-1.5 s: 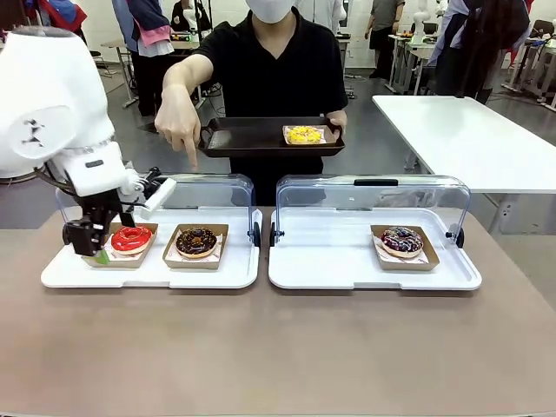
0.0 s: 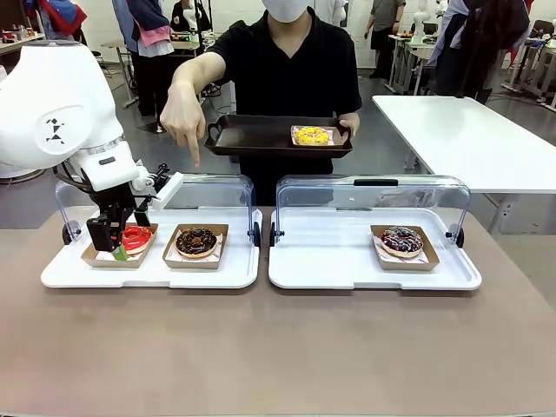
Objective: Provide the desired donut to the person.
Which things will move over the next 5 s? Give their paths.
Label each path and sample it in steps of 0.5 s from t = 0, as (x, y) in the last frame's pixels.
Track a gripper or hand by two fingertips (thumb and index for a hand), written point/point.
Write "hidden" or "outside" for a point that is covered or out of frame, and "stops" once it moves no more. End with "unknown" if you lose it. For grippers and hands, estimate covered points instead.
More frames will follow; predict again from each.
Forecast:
chocolate donut in cardboard box: (196, 246) (196, 246) (196, 246) (196, 246) (196, 246) (196, 246) (196, 246) (197, 246) (198, 247) (198, 248) (184, 253)
hand on the left: (202, 136)/(197, 165) (202, 138)/(197, 166) (202, 139)/(197, 168) (202, 140)/(197, 169) (201, 143)/(198, 170) (201, 143)/(198, 171) (201, 142)/(197, 170) (198, 141)/(195, 169) (198, 133)/(195, 157) (197, 126)/(195, 145) (212, 123)/(206, 142)
robot's left gripper: (123, 259)/(146, 229) (136, 267)/(157, 239) (153, 278)/(172, 252) (156, 279)/(174, 255) (157, 280)/(174, 257) (159, 279)/(176, 256) (164, 279)/(174, 264) (168, 275)/(175, 266) (171, 271)/(172, 269) (171, 269)/(171, 269) (151, 271)/(151, 271)

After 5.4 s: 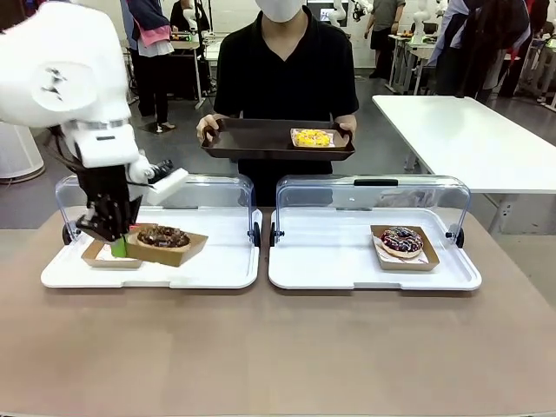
chocolate donut in cardboard box: (163, 243) (155, 190) (155, 189) (154, 189) (154, 189) (154, 189) (163, 145) (201, 123) (214, 129) (215, 139) (211, 149)
black serving tray: (278, 139) (278, 137) (272, 140) (265, 150) (261, 157) (261, 157) (261, 156) (261, 154) stops
yellow donut in cardboard box: (314, 140) (314, 137) (312, 142) (308, 154) (307, 161) (307, 161) (307, 161) (307, 158) (305, 157) stops
hand on the left: (216, 127)/(208, 142) (216, 126)/(208, 140) (207, 126)/(199, 143) (196, 133)/(188, 153) (191, 140)/(182, 160) (191, 140)/(182, 160) (191, 140)/(182, 160) (190, 138)/(180, 157) stops
hand on the right: (341, 125)/(346, 141) (341, 123)/(347, 139) (342, 123)/(347, 143) (339, 131)/(345, 154) (338, 137)/(344, 161) (338, 137)/(344, 161) (338, 136)/(344, 161) (338, 135)/(344, 159) (336, 134)/(343, 158) stops
robot's left gripper: (122, 255)/(122, 255) (110, 208)/(110, 208) (108, 207)/(109, 206) (109, 206)/(110, 205) (109, 206)/(110, 205) (109, 206)/(110, 205) (116, 167)/(117, 167) (164, 136)/(164, 135) (189, 139)/(190, 139) (187, 150)/(188, 150) (178, 162)/(190, 148)

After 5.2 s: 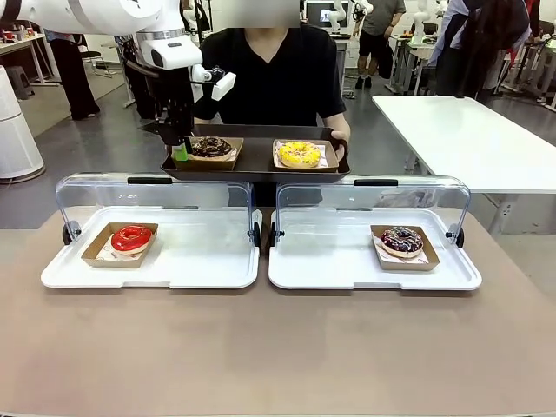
chocolate donut in cardboard box: (209, 153) (210, 151) (211, 149) (212, 147) (241, 135) (311, 133) (379, 132) (420, 131) (449, 133) (480, 144) (499, 155)
black serving tray: (256, 153) (257, 151) (258, 150) (259, 149) (287, 138) (346, 132) (387, 125) (409, 121) (429, 123) (457, 136) (477, 149)
yellow donut in cardboard box: (302, 155) (303, 154) (304, 152) (305, 150) (327, 138) (383, 128) (415, 116) (423, 111) (432, 114) (460, 125) (475, 136)
hand on the left: (187, 136)/(177, 155) (188, 134)/(178, 153) (189, 133)/(179, 151) (190, 132)/(180, 149) (217, 123)/(210, 139) (277, 127)/(278, 141) (340, 129)/(352, 142) (390, 131)/(404, 141) (430, 136)/(441, 145) (463, 148)/(472, 155) (486, 158)/(495, 165)
hand on the right: (333, 134)/(339, 157) (334, 133)/(340, 156) (334, 131)/(341, 154) (335, 130)/(341, 152) (354, 121)/(360, 138) (388, 112)/(397, 122) (386, 103)/(399, 107) (375, 99)/(393, 101) (383, 101)/(399, 105) (431, 114)/(420, 119) (447, 128)/(436, 131)
robot's left gripper: (183, 161)/(188, 155) (178, 159)/(190, 145) (171, 158)/(188, 139) (135, 175)/(161, 153) (106, 216)/(135, 185) (99, 224)/(129, 194) (102, 223)/(130, 192) (50, 183)/(85, 155) outside/(3, 168) outside outside

